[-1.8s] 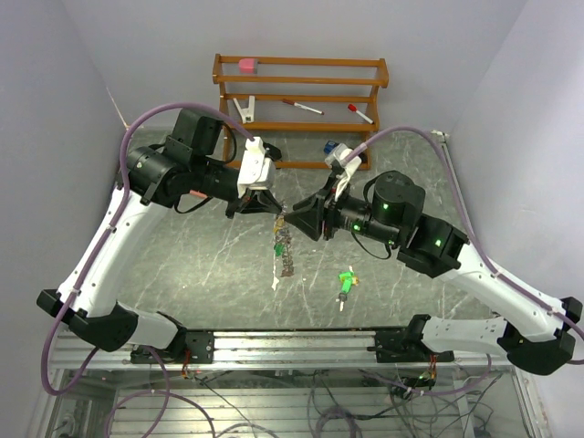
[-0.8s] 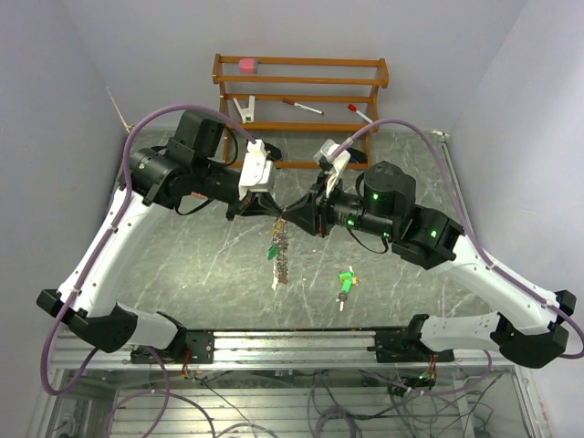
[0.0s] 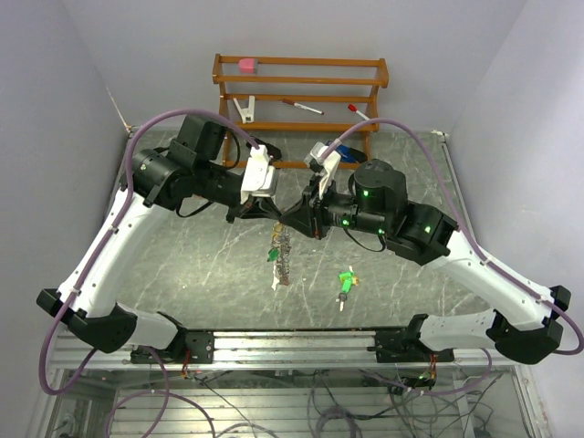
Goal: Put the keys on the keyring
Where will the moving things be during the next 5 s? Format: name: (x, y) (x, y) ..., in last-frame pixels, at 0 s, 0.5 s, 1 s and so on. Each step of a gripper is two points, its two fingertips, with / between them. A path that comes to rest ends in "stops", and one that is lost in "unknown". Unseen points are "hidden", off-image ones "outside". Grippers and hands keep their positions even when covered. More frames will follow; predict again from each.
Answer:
large metal keyring disc with tagged keys: (281, 250) (279, 252) (280, 253) (288, 247) (291, 236) (299, 211) (306, 196) (297, 195) (304, 198) (297, 204) (288, 211)
robot's left gripper: (281, 217)/(281, 217) (280, 220)/(280, 220) (280, 223)/(280, 223) (281, 201)/(280, 213) (288, 178)/(288, 191) (286, 151)/(289, 166) (295, 142)/(300, 176) (297, 131)/(301, 167) (298, 140)/(300, 176) (290, 145)/(290, 182) (282, 147)/(283, 182)
robot's right gripper: (279, 218)/(281, 215) (279, 222)/(280, 221) (280, 225)/(280, 224) (289, 219)/(289, 218) (286, 207)/(287, 206) (309, 179)/(309, 178) (326, 165)/(327, 164) (315, 159)/(316, 158) (306, 159)/(307, 158) (300, 165)/(301, 164) (299, 175)/(300, 174)

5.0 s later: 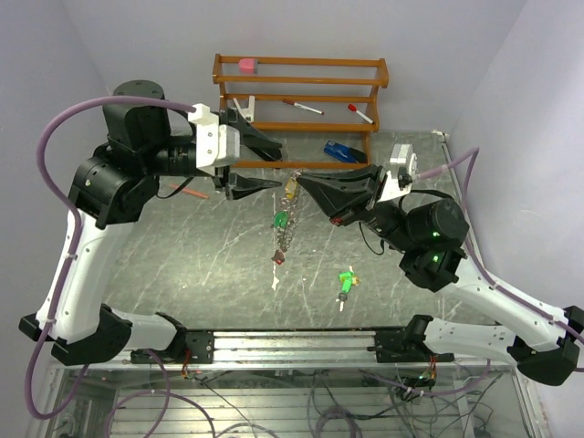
large metal keyring disc with tagged keys: (288, 211) (284, 210) (283, 210) (285, 211) (285, 214) (279, 220) (278, 225) (278, 226) (277, 226) (275, 228) (292, 217)
robot's left gripper: (281, 147)/(282, 182) (291, 157)/(290, 180) (293, 172)/(291, 183) (292, 183)/(292, 183) (290, 186)/(290, 186) (285, 197)/(285, 197) (285, 201)/(285, 201) (285, 202)/(285, 202) (285, 202)/(285, 202) (286, 201)/(286, 202) (288, 196)/(286, 207)
robot's right gripper: (299, 174)/(300, 173) (292, 178)/(293, 177) (291, 180)/(292, 179) (291, 180)/(292, 179) (302, 176)/(307, 165) (294, 179)/(300, 170) (296, 207)/(301, 197) (288, 207)/(292, 196) (287, 206)/(290, 199) (288, 206)/(288, 205) (305, 200)/(305, 198)

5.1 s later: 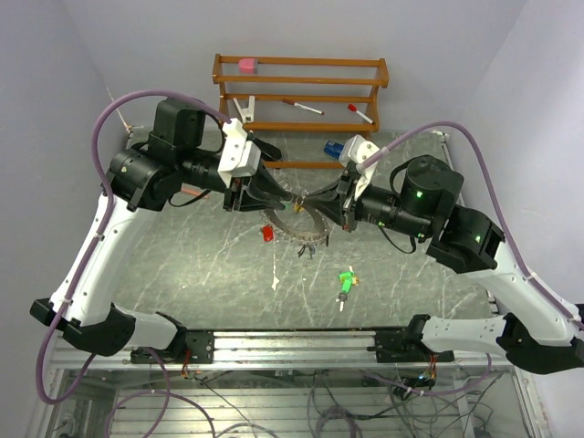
large metal keyring disc with tagged keys: (296, 214) (294, 215) (290, 216) (290, 220) (290, 224) (290, 226) (291, 235) (292, 245) (287, 238) (290, 230) (283, 247)
robot's left gripper: (288, 196)/(286, 207) (290, 162)/(289, 179) (298, 172)/(295, 190) (299, 185)/(297, 195) (298, 197)/(297, 199) (297, 198)/(297, 198) (295, 208)/(295, 208) (290, 219)/(290, 219) (293, 211)/(293, 211) (298, 203)/(298, 203) (295, 216)/(295, 216)
robot's right gripper: (304, 198)/(305, 197) (301, 197)/(302, 196) (298, 200)/(299, 198) (296, 204)/(297, 203) (296, 204)/(297, 203) (298, 205)/(300, 200) (301, 198)/(307, 184) (305, 205)/(309, 195) (295, 237)/(307, 207) (299, 224)/(316, 199) (316, 204)/(339, 178)

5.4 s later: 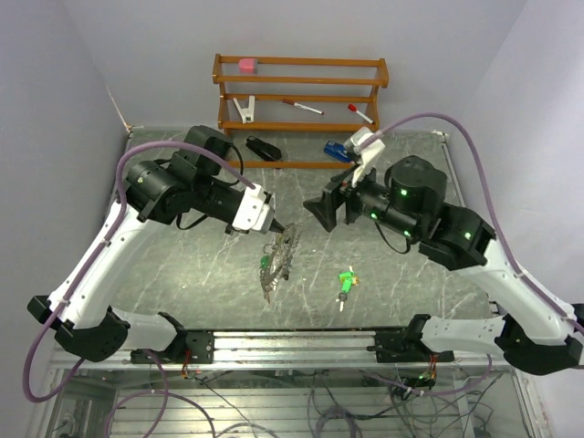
large metal keyring disc with tagged keys: (279, 258) (292, 222) (294, 206) (294, 202) (297, 200) (302, 197) (316, 205) (319, 207) (316, 206) (313, 205) (311, 205)
robot's left gripper: (284, 231)/(284, 231) (292, 200)/(292, 200) (295, 178)/(295, 178) (296, 171)/(296, 171) (295, 169)/(295, 169) (294, 168)/(294, 168) (285, 156)/(291, 165) (299, 192)/(303, 203) (299, 191)/(304, 207) (300, 194)/(303, 205) (303, 197)/(303, 197)
robot's right gripper: (305, 201)/(329, 179) (308, 208)/(330, 191) (287, 214)/(312, 193) (280, 202)/(305, 187) (292, 188)/(302, 184) (295, 187)/(301, 184) (306, 188)/(311, 186) (308, 186)/(312, 185) (302, 188)/(307, 186) stops

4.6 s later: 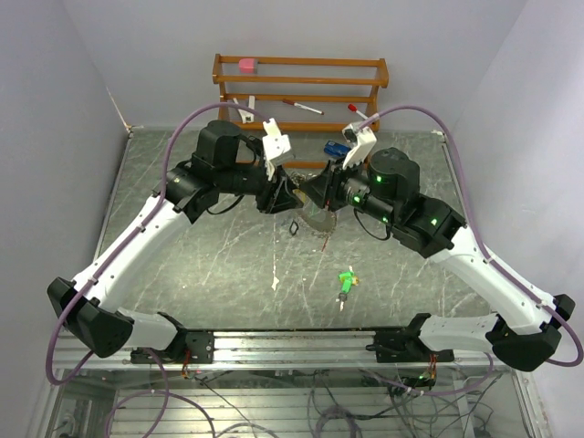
large metal keyring disc with tagged keys: (313, 205) (310, 205) (318, 213) (313, 227) (281, 235) (269, 227) (280, 217) (234, 202) (179, 210) (147, 232) (148, 240)
robot's left gripper: (301, 194)/(304, 204) (303, 197)/(303, 197) (299, 202)/(299, 202) (294, 214)/(294, 214) (285, 222)/(285, 222) (270, 207)/(270, 207) (272, 199)/(272, 199) (239, 186)/(239, 186) (157, 192)/(157, 192) (128, 211)/(128, 211) (123, 230)/(123, 230)
robot's right gripper: (300, 185)/(304, 184) (299, 186)/(303, 184) (308, 190)/(312, 189) (306, 208)/(310, 206) (307, 209)/(330, 202) (326, 207)/(356, 202) (328, 212)/(358, 208) (326, 214)/(356, 209) (317, 216)/(345, 210) (312, 218)/(340, 211) (311, 217)/(339, 210)

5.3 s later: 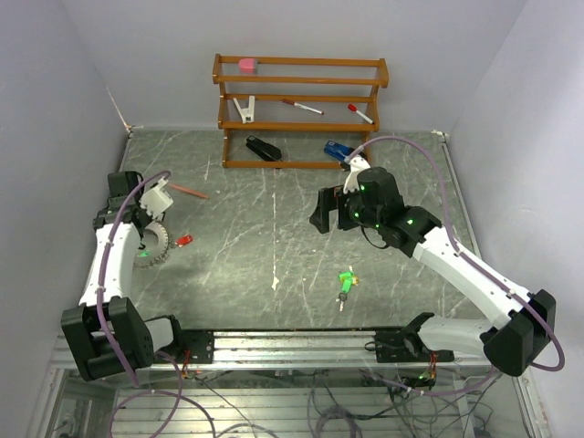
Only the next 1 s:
robot's left gripper: (109, 227)/(117, 235) (112, 197)/(138, 216) (131, 200)/(159, 216)
robot's right gripper: (311, 218)/(340, 210) (323, 200)/(356, 199) (332, 195)/(366, 197)

